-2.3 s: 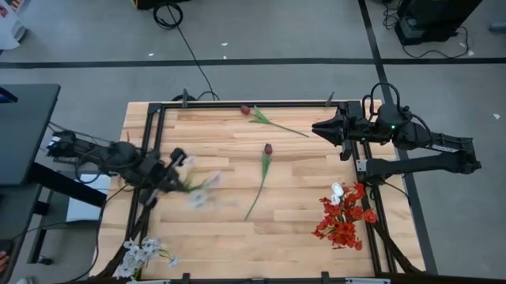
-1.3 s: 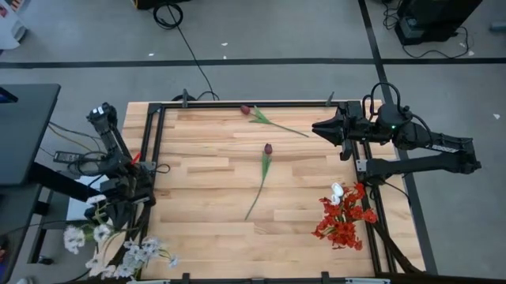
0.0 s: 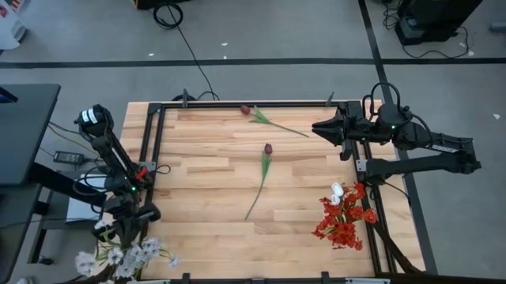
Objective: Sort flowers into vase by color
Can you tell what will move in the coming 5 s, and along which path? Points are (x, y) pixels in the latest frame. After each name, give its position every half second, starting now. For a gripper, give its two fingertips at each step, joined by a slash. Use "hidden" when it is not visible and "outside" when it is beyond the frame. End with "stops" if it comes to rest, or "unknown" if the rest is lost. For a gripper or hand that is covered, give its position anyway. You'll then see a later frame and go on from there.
white flower sprig: (104, 252) (103, 249) (108, 237) (141, 187) (170, 143) (174, 130) (175, 120) (179, 115) (184, 114) (193, 118) (195, 115)
robot's left gripper: (125, 250)/(124, 250) (128, 248)/(125, 250) (131, 239)/(131, 239) (156, 208)/(156, 208) (170, 162)/(170, 163) (174, 144)/(174, 144) (175, 136)/(175, 136) (172, 138)/(172, 138) (180, 136)/(180, 136) (188, 143)/(188, 143) (187, 133)/(187, 133)
robot's right gripper: (312, 130)/(312, 126) (312, 130)/(312, 126) (312, 130)/(312, 126) (312, 130)/(312, 126) (312, 130)/(312, 126) (313, 128)/(313, 124) (335, 90)/(334, 86) (258, 116)/(257, 115) (215, 121)/(215, 118) (196, 118)/(195, 114) (192, 127)/(192, 123)

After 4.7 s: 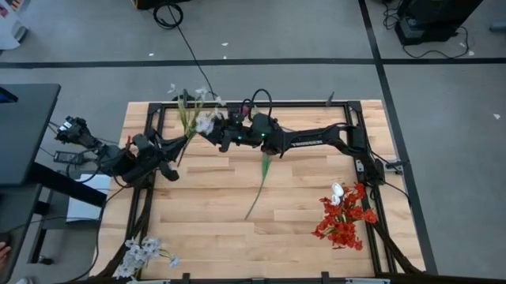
white flower sprig: (195, 121) (195, 112) (193, 121) (191, 130) (190, 133) (190, 134) (189, 135) (186, 133) (174, 141) (150, 161) (129, 174)
robot's left gripper: (187, 137)/(187, 138) (189, 134)/(189, 134) (192, 137)/(195, 143) (204, 144)/(206, 150) (207, 148)/(208, 149) (195, 145)/(195, 146) (203, 150)/(203, 150) (206, 144)/(206, 144) (197, 146)/(197, 146) (161, 181)/(161, 182) (147, 198)/(146, 198)
robot's right gripper: (193, 127)/(193, 122) (193, 125)/(193, 124) (195, 129)/(195, 129) (200, 142)/(200, 141) (204, 142)/(203, 140) (226, 123)/(224, 119) (286, 119)/(287, 112) (303, 131)/(303, 125) (299, 135)/(299, 129) (293, 138)/(294, 131) (292, 137)/(293, 131)

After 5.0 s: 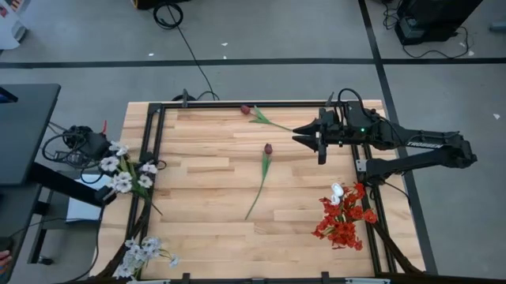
white flower sprig: (129, 174) (125, 174) (120, 175) (114, 177) (109, 176) (123, 184) (135, 200) (136, 210) (134, 215) (135, 225) (138, 234)
robot's left gripper: (147, 198)/(146, 198) (136, 193)/(136, 194) (138, 199)/(137, 200) (135, 200)/(134, 201) (121, 205)/(121, 205) (134, 210)/(134, 211) (139, 225)/(139, 226) (143, 230)/(140, 231) (145, 226)/(131, 231) (148, 227)/(127, 234) (143, 222)/(119, 231)

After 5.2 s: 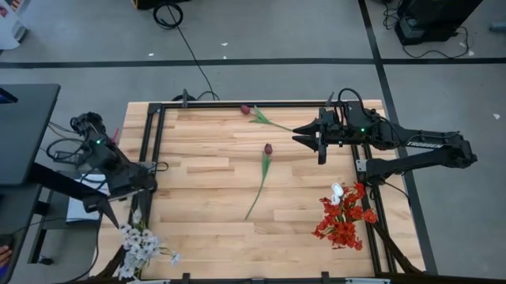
dark red tulip: (263, 174) (263, 174) (263, 174) (263, 174) (263, 174) (263, 174) (263, 174) (257, 174) (250, 176) (242, 178) (226, 156)
robot's left gripper: (144, 219)/(119, 229) (138, 200)/(110, 211) (161, 175)/(143, 189) (207, 163)/(209, 176) (247, 161)/(256, 168) (256, 165)/(266, 172) (259, 169)/(267, 175) (256, 172)/(256, 173) (254, 173)/(258, 178) (250, 179)/(250, 180) (230, 154)/(230, 154)

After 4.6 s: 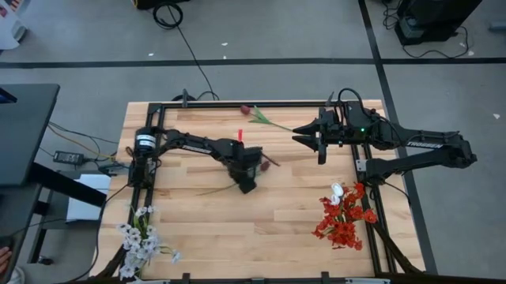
dark red tulip: (240, 179) (221, 148) (157, 155) (101, 189) (68, 189) (51, 174) (69, 185) (83, 194) (93, 206) (107, 216) (112, 208)
robot's left gripper: (243, 179)/(243, 179) (220, 153)/(220, 153) (162, 162)/(162, 162) (106, 199)/(106, 199) (80, 201)/(80, 201) (64, 190)/(64, 190) (49, 194)/(49, 194) (93, 211)/(93, 211) (102, 223)/(102, 223) (111, 229)/(110, 229) (120, 232)/(109, 232)

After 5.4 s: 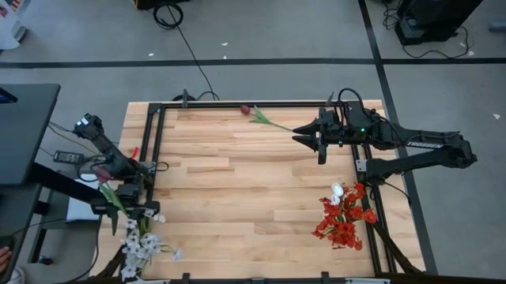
dark red tulip: (115, 199) (113, 201) (113, 204) (110, 208) (106, 210) (103, 210) (105, 209) (104, 209) (101, 212) (99, 217) (98, 222)
pale white flowers in vase: (145, 256) (145, 256) (146, 256) (146, 256) (146, 256) (146, 256) (143, 257) (136, 259) stops
robot's left gripper: (127, 237)/(113, 236) (134, 240)/(120, 241) (117, 240)/(104, 240) (128, 239)/(115, 240) (124, 244)/(108, 245) (120, 236)/(104, 238) (120, 235)/(119, 236) (118, 235)/(118, 235) (119, 238)/(117, 239) (119, 244)/(117, 245) (118, 249)/(93, 250)

